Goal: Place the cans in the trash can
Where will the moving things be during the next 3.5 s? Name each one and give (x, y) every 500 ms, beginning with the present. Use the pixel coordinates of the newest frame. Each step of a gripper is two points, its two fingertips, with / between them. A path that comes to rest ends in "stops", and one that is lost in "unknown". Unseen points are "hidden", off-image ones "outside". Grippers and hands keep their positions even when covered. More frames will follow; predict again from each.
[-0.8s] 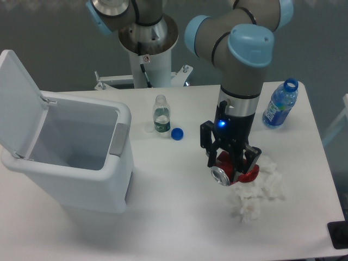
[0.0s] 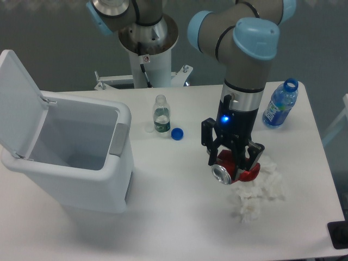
crushed red can: (235, 168) (218, 162) (201, 157) (175, 144) (134, 124) (101, 120) (88, 136) (85, 159)
gripper: (234, 177)/(212, 163) (232, 174)/(207, 163) (219, 165)/(191, 156) (183, 151)/(153, 142) (136, 126)/(106, 115) (99, 110)/(69, 97) (80, 112)/(52, 97) (80, 111)/(49, 95)

